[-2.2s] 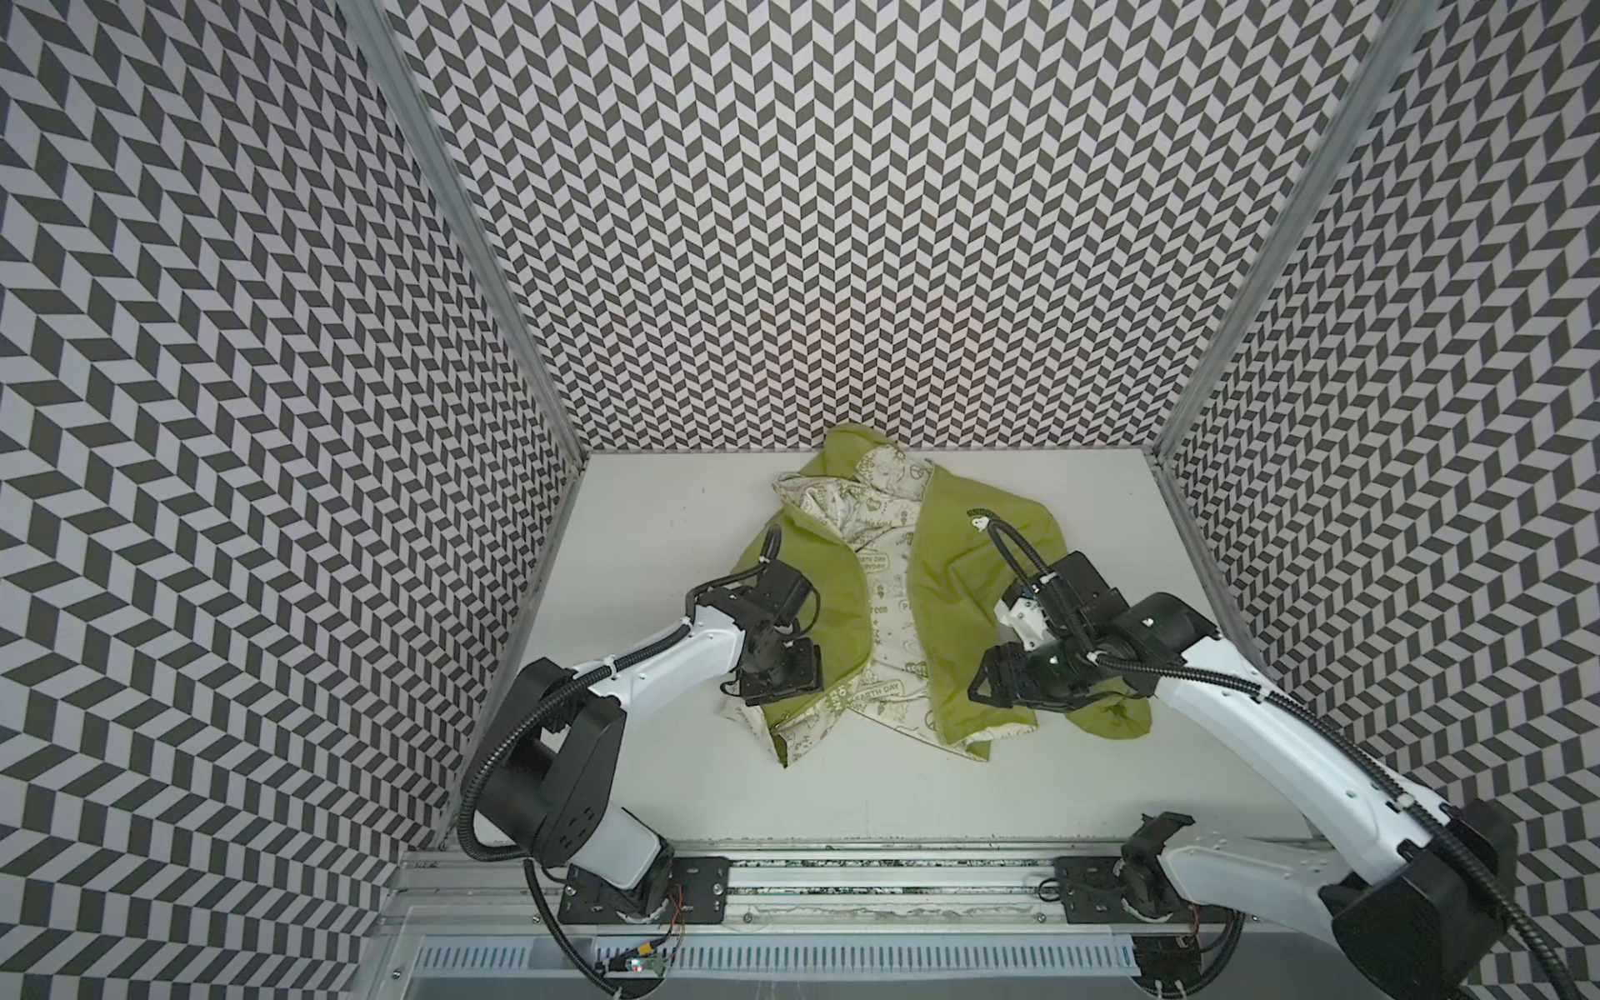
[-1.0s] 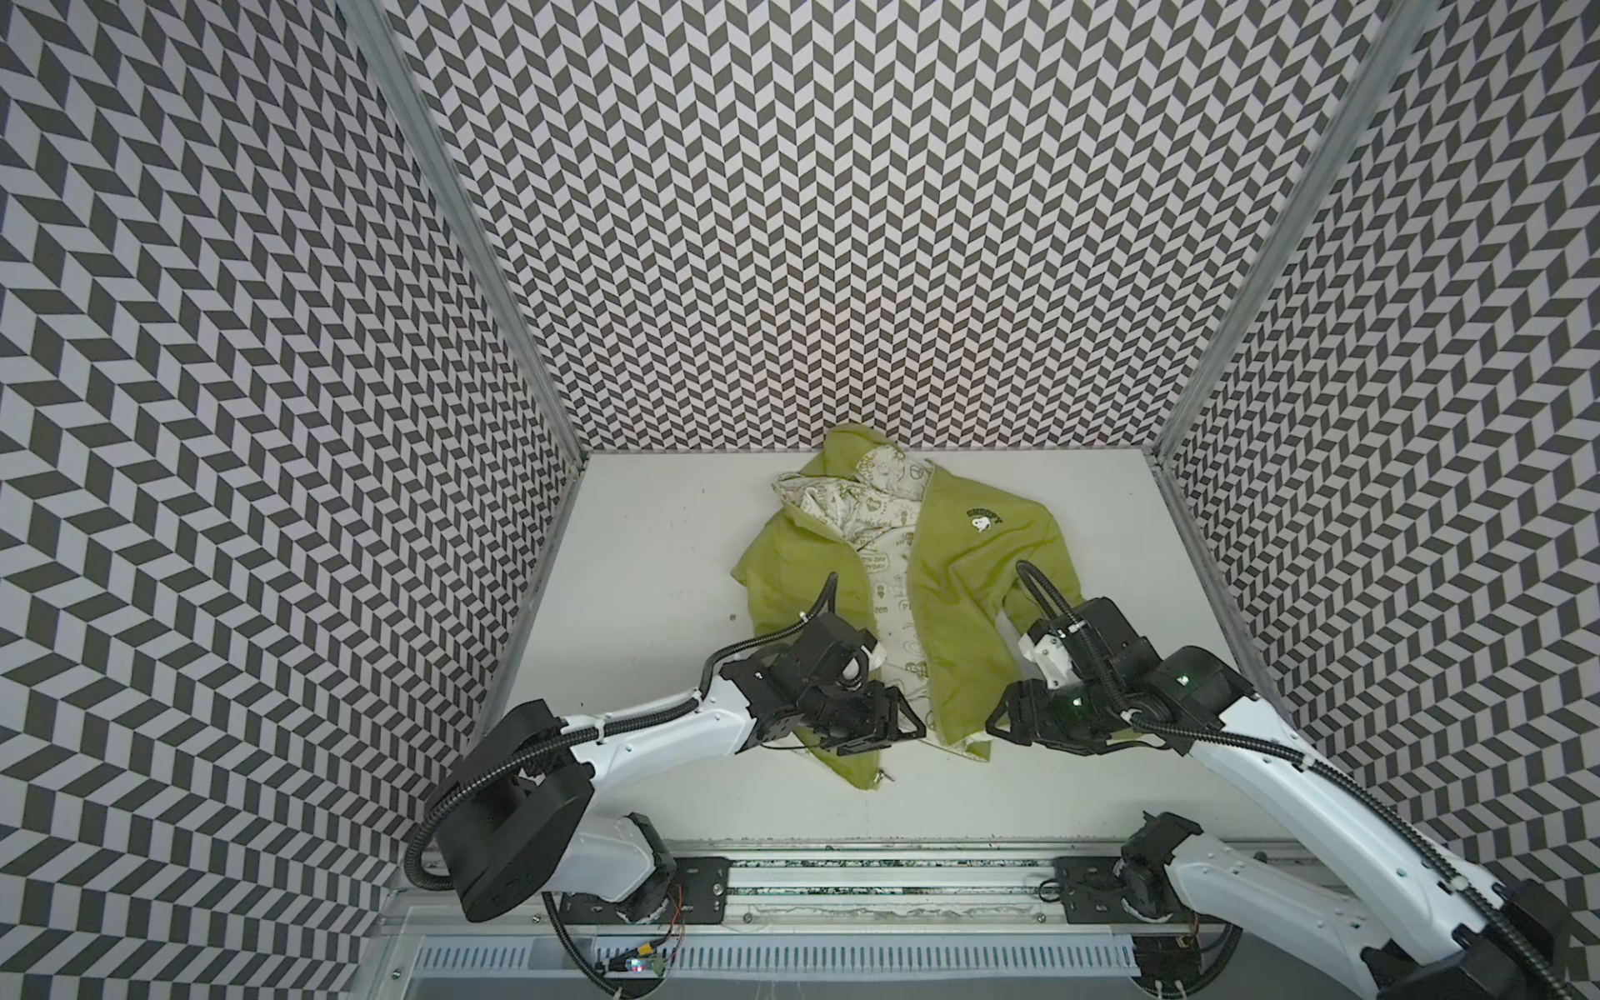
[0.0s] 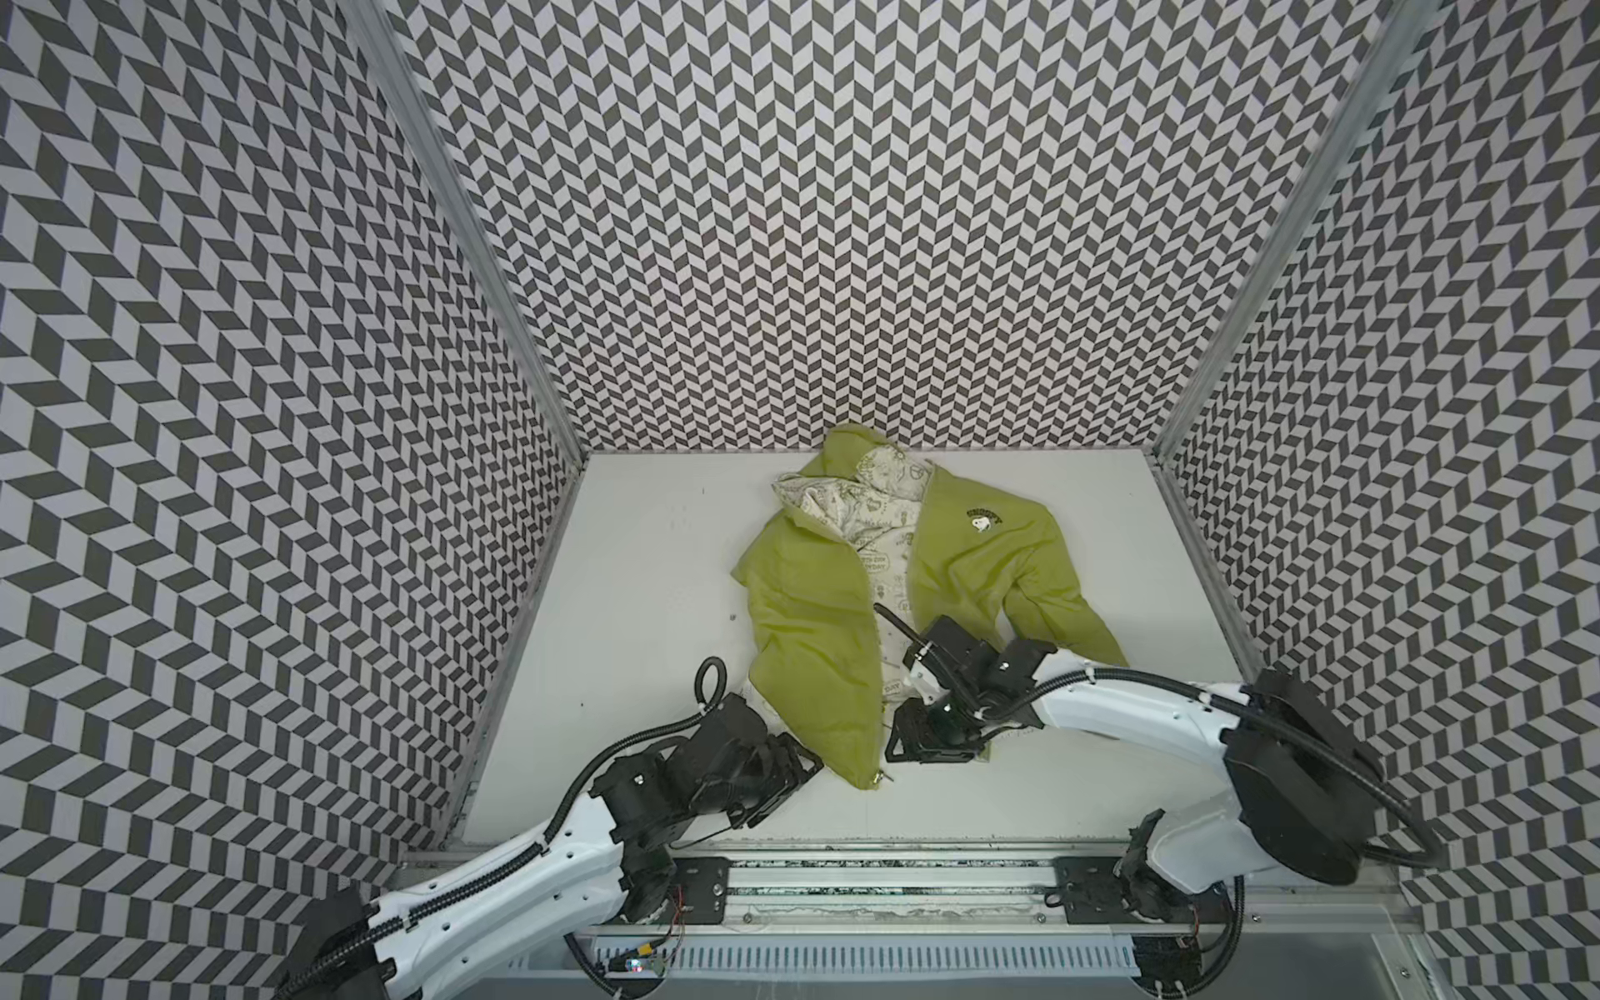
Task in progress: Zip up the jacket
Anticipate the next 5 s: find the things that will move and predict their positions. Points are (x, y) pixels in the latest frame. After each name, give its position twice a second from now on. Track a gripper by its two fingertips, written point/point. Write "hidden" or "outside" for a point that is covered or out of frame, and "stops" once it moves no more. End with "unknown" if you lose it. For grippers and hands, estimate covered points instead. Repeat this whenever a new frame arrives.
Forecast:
robot's left gripper: (792, 791)/(821, 766) (807, 791)/(834, 765) (824, 774)/(850, 740) (828, 752)/(846, 720) (843, 751)/(866, 724) (846, 722)/(860, 702) (851, 715)/(859, 704) (853, 714)/(859, 706) stops
robot's right gripper: (885, 756)/(913, 757) (863, 743)/(878, 745) (865, 734)/(865, 734) (862, 717)/(862, 717) (842, 686)/(842, 686) (851, 687)/(851, 687) (852, 684)/(852, 684) (856, 681)/(856, 681) (860, 683)/(860, 683) (869, 675)/(900, 690) (963, 693)/(998, 714)

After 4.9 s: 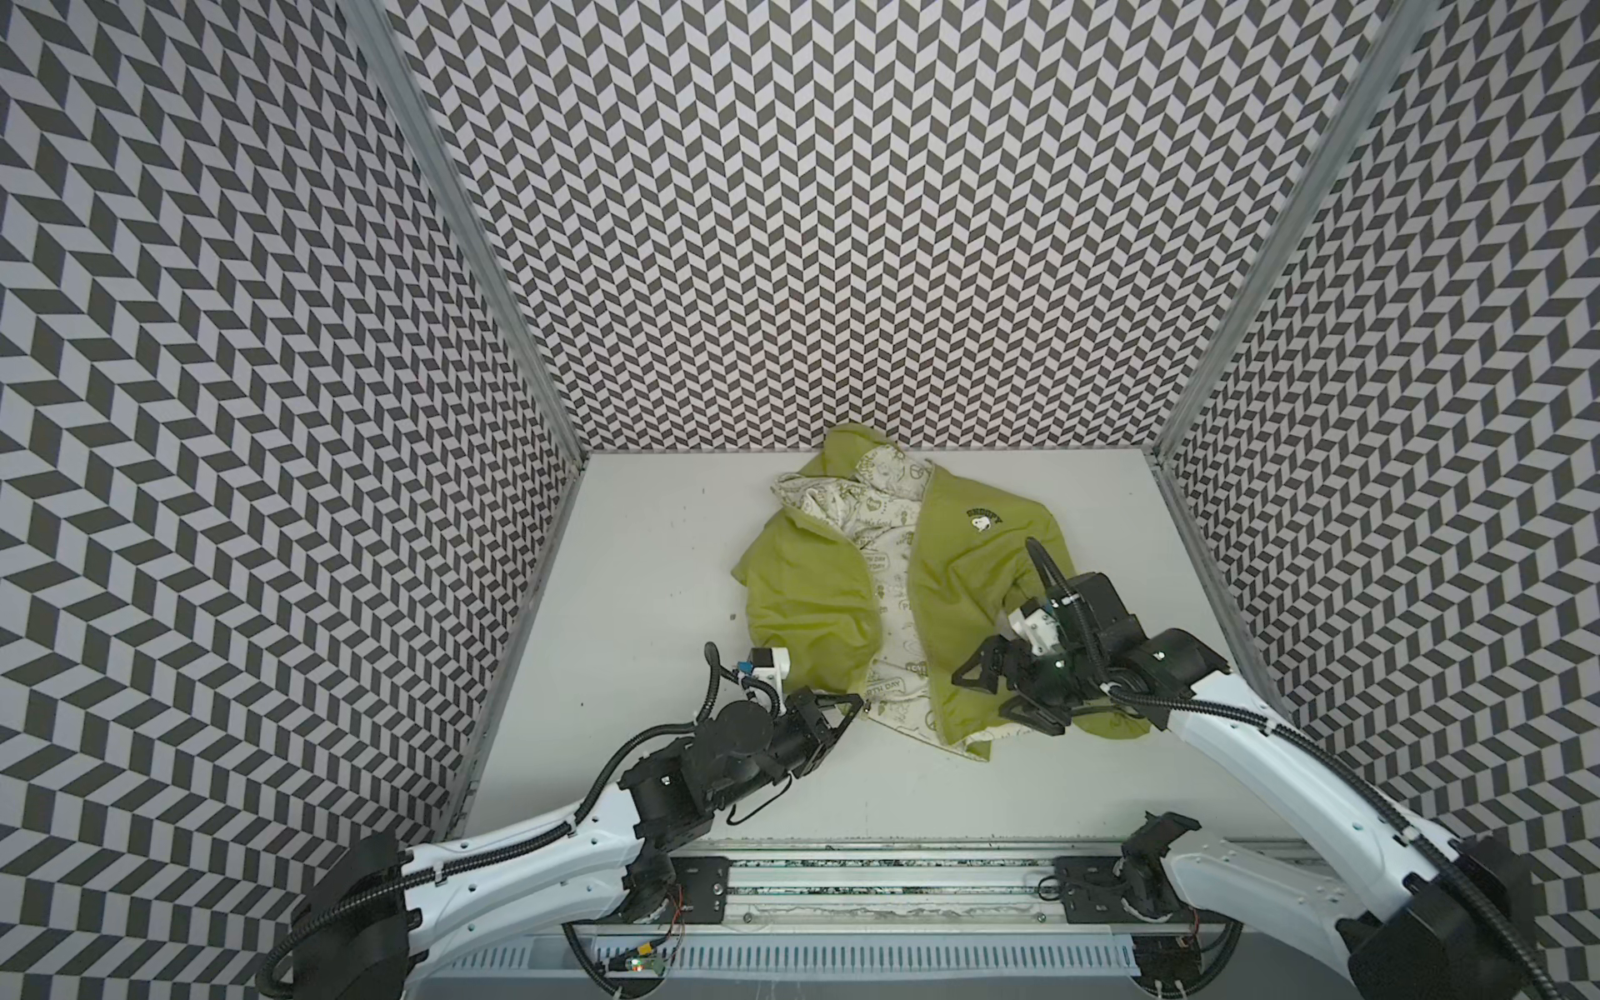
robot's right gripper: (952, 683)/(993, 708) (937, 758)/(968, 768) (924, 735)/(948, 747) (925, 738)/(952, 756) (929, 730)/(951, 747) (920, 715)/(947, 732) (967, 713)/(995, 729) (972, 719)/(998, 740) (970, 720)/(993, 739) (968, 713)/(988, 731) (963, 702)/(979, 719)

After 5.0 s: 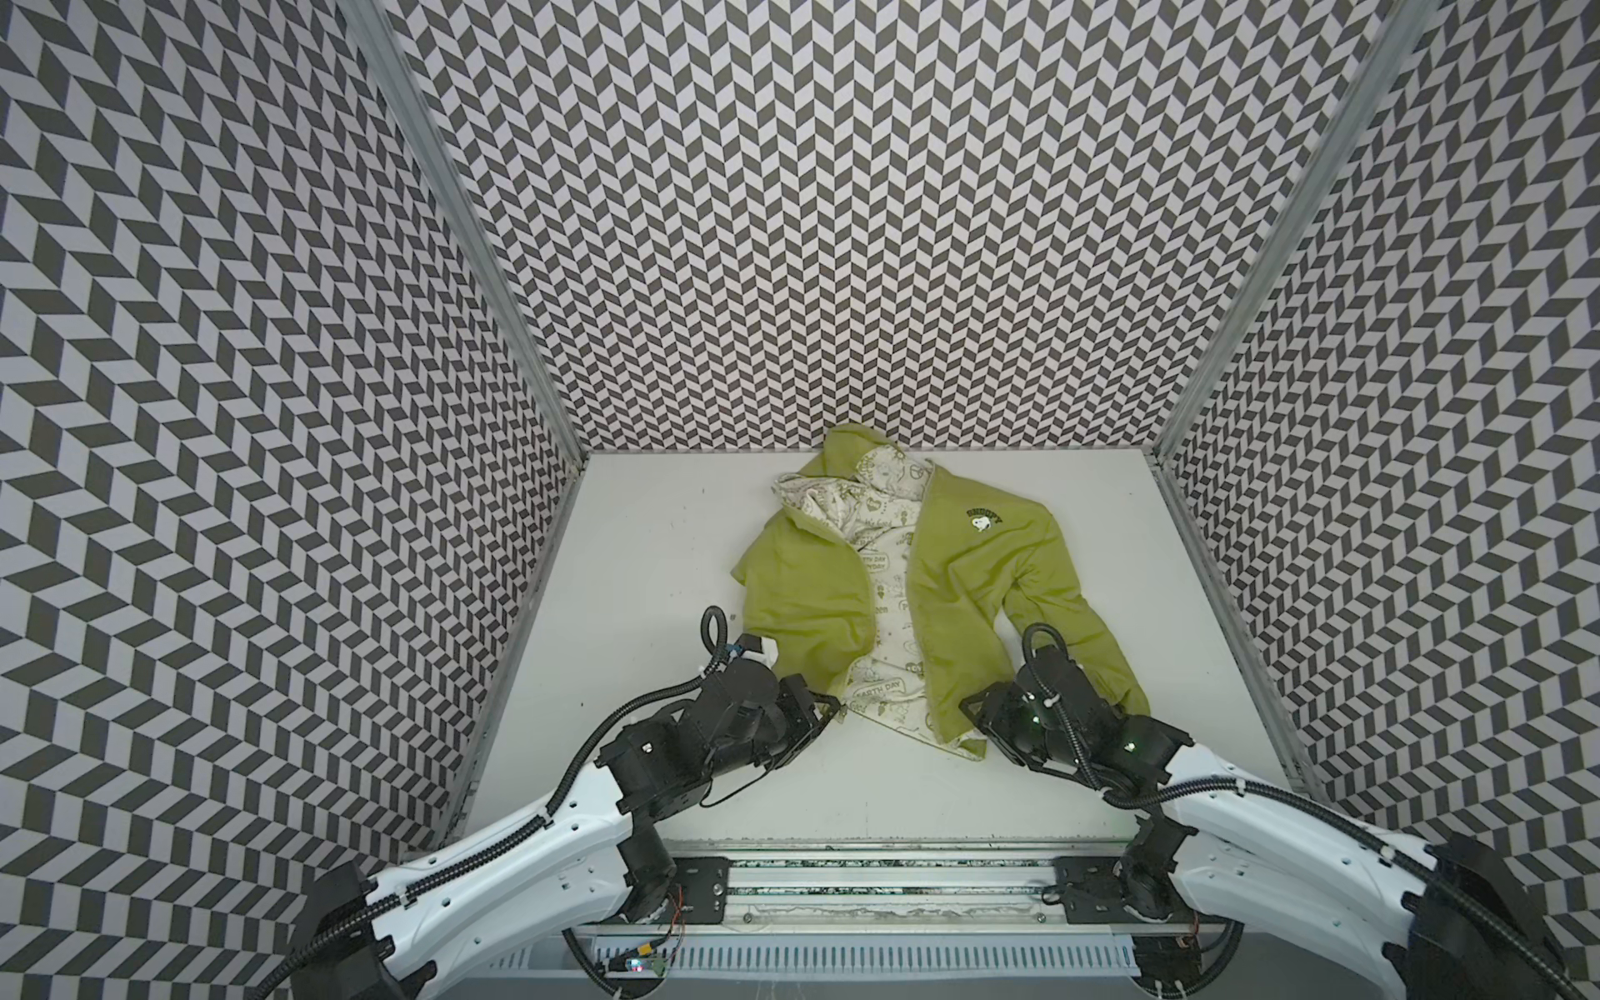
robot's left gripper: (837, 704)/(838, 704) (839, 704)/(840, 704) (838, 707)/(838, 706) (839, 707)/(839, 707) (838, 706)/(838, 706) (838, 707)/(838, 707) (839, 707)/(839, 707) (833, 688)/(833, 688) (818, 658)/(818, 658) (862, 640)/(862, 640) (892, 601)/(892, 601)
robot's right gripper: (963, 702)/(979, 719) (934, 700)/(949, 715) (924, 714)/(939, 729) (917, 722)/(930, 733) (918, 723)/(928, 732) (923, 722)/(935, 733) (930, 724)/(930, 725) (963, 681)/(963, 681) (1005, 679)/(1006, 679) (969, 647)/(969, 647) (934, 602)/(934, 602)

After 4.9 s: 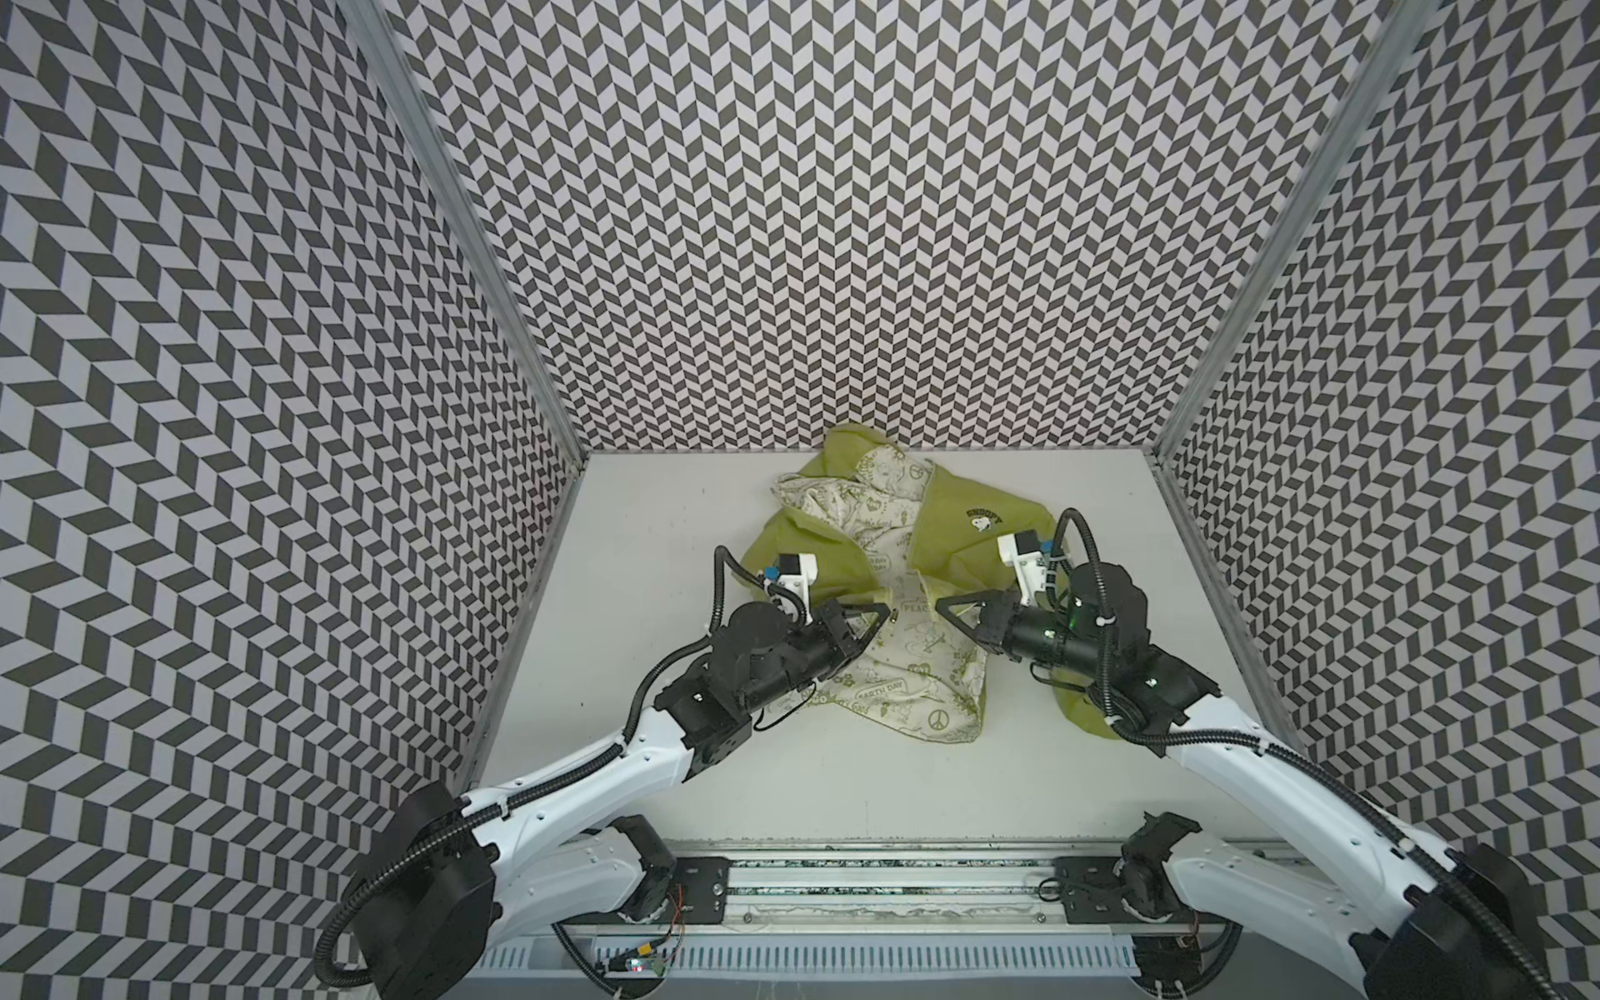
robot's left gripper: (888, 610)/(888, 610) (900, 569)/(900, 569) (907, 556)/(907, 556) (914, 556)/(914, 556) (916, 557)/(916, 557) (916, 555)/(916, 555) (915, 554)/(915, 554) (916, 553)/(916, 553) (930, 525)/(930, 525) (942, 516)/(942, 516) (939, 507)/(939, 507)
robot's right gripper: (938, 608)/(938, 608) (939, 568)/(939, 568) (939, 548)/(939, 548) (941, 544)/(941, 544) (940, 542)/(940, 542) (939, 543)/(939, 543) (936, 545)/(936, 545) (940, 552)/(940, 552) (969, 523)/(969, 523) (970, 501)/(970, 501) (976, 500)/(976, 500)

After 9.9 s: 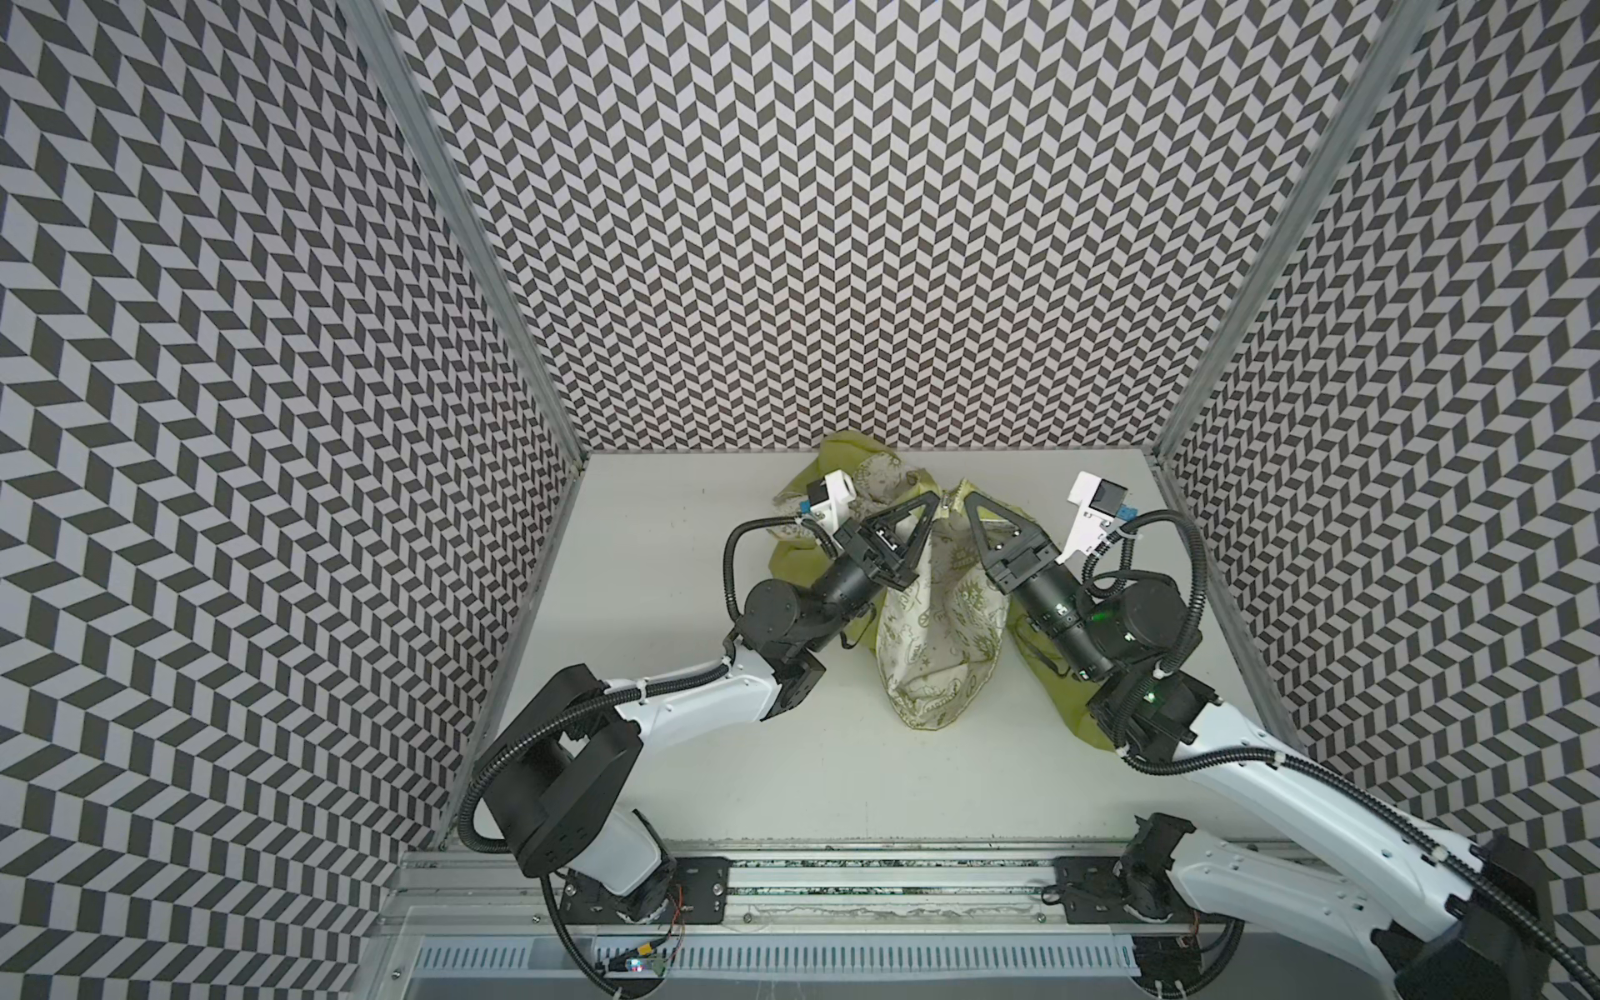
robot's left gripper: (940, 499)/(940, 499) (941, 501)/(941, 501) (941, 505)/(941, 505) (940, 504)/(940, 504) (940, 504)/(940, 503) (938, 503)/(938, 502) (942, 501)/(942, 501) (946, 500)/(946, 500) (948, 508)/(948, 508) (936, 528)/(936, 528) (923, 556)/(923, 556)
robot's right gripper: (976, 506)/(976, 506) (974, 502)/(974, 502) (973, 500)/(973, 500) (971, 501)/(971, 501) (970, 500)/(970, 500) (967, 504)/(967, 504) (972, 516)/(972, 516) (974, 525)/(974, 525) (973, 538)/(973, 538) (959, 553)/(959, 553) (943, 579)/(943, 579)

